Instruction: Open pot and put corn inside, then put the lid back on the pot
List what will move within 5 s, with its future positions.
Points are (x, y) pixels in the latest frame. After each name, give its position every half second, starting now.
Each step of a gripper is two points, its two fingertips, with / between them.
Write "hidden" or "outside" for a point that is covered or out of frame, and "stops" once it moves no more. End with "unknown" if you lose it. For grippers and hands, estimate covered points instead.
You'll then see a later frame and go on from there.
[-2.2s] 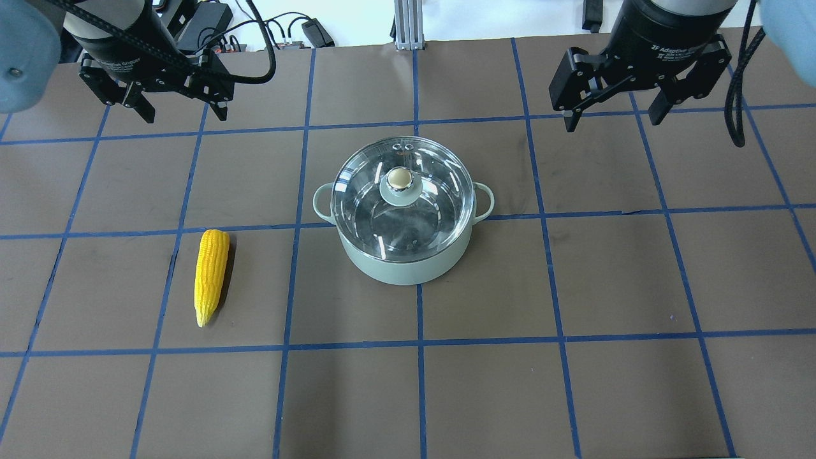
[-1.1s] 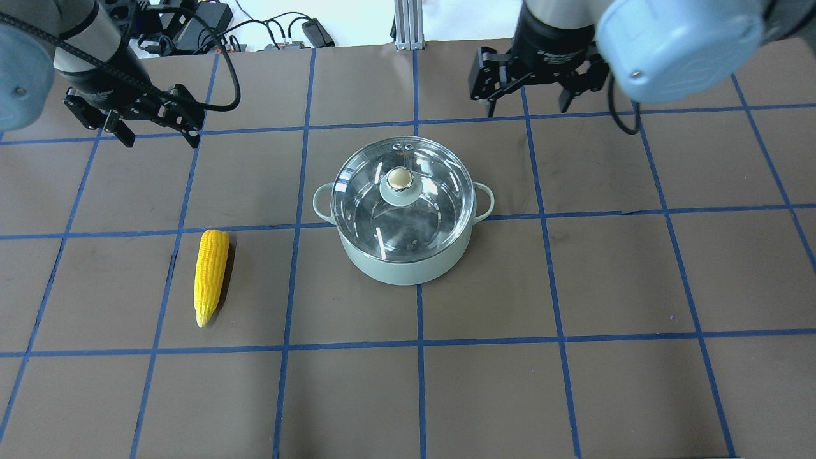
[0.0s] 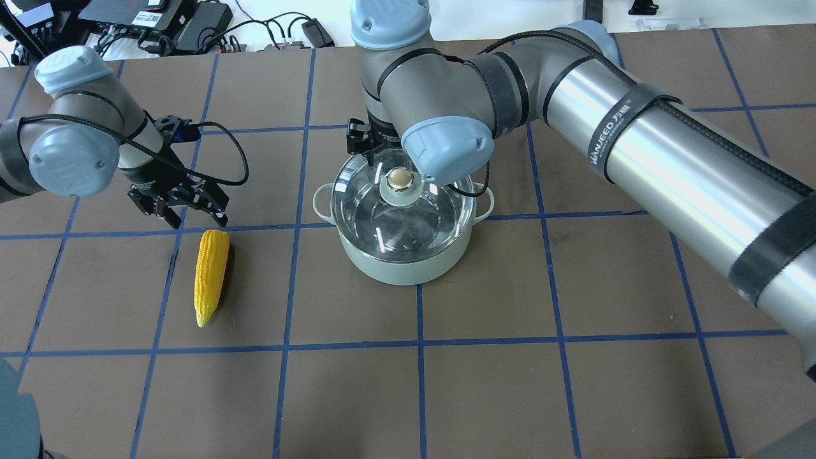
yellow corn cob: (210, 275) (210, 276) (207, 276) (200, 273) (231, 222) (282, 148) (369, 156) (387, 175) (391, 195) (391, 210) (391, 213)
glass pot lid with knob: (403, 199) (402, 200) (412, 193) (448, 169) (560, 150) (705, 136) (754, 146) (762, 148) (764, 149) (763, 149) (753, 148)
robot's left gripper: (185, 235)/(227, 233) (194, 251)/(234, 247) (203, 256)/(236, 252) (202, 252)/(223, 249) (198, 185)/(218, 178) (284, 116)/(302, 105) (362, 130)/(379, 120) (379, 154)/(396, 146) (382, 173)/(397, 165) (374, 184)/(405, 168) (361, 172)/(404, 147)
robot's right gripper: (379, 166)/(431, 169) (386, 181)/(420, 184) (391, 184)/(419, 187) (426, 149)/(457, 151) (577, 114)/(613, 111) (706, 111)/(746, 102) (752, 119)/(790, 109) stops

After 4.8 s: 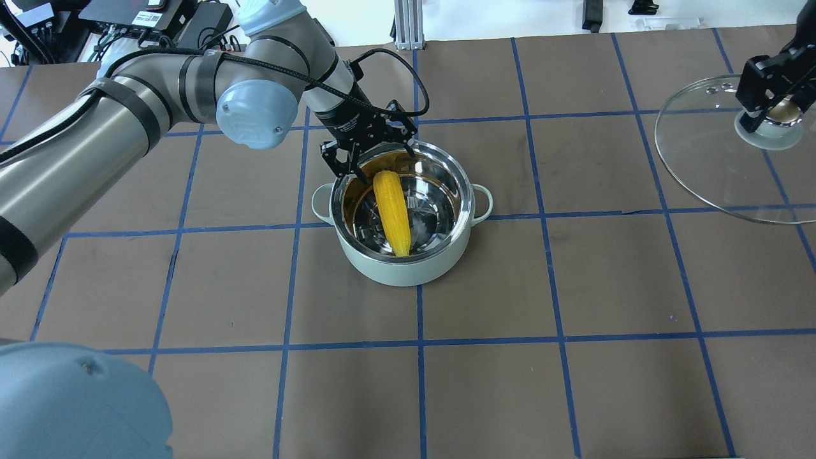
glass pot lid with knob: (762, 149) (717, 149) (598, 155) (459, 178) (411, 192) (402, 195) stops
robot's left gripper: (368, 180)/(410, 155) (335, 154)/(380, 131) (257, 116)/(311, 106) (184, 107)/(246, 102) (162, 96)/(230, 91) (162, 97)/(231, 93) (172, 119)/(239, 115) (166, 120)/(235, 116) (171, 120)/(239, 115) (184, 131)/(250, 124) (184, 141)/(250, 136)
robot's right gripper: (755, 122)/(794, 113) (721, 118)/(761, 112) (580, 127)/(619, 125) (440, 155)/(473, 153) (396, 173)/(426, 171) (391, 183)/(421, 181) stops

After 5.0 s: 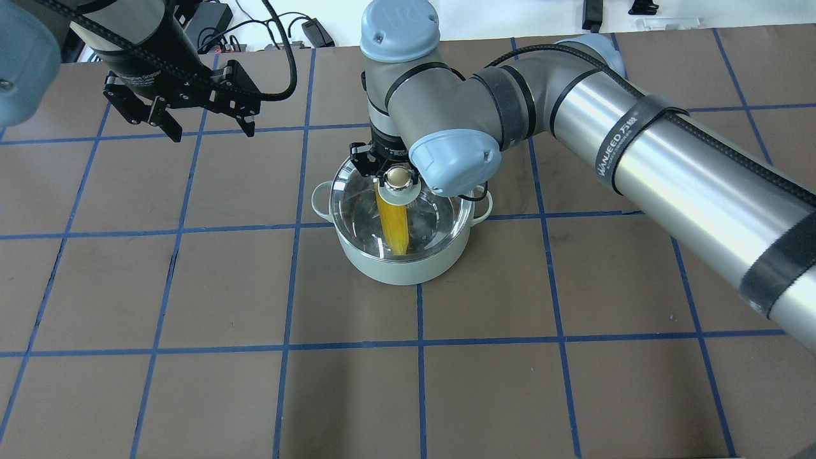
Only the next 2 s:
robot's left gripper: (184, 141)/(250, 136) (183, 154)/(250, 150) (178, 154)/(246, 150) (187, 156)/(253, 151) (188, 157)/(254, 152)
robot's right gripper: (389, 181)/(420, 179) (397, 155)/(449, 151) (518, 124)/(584, 115) (567, 143)/(644, 129) (568, 143)/(644, 128)

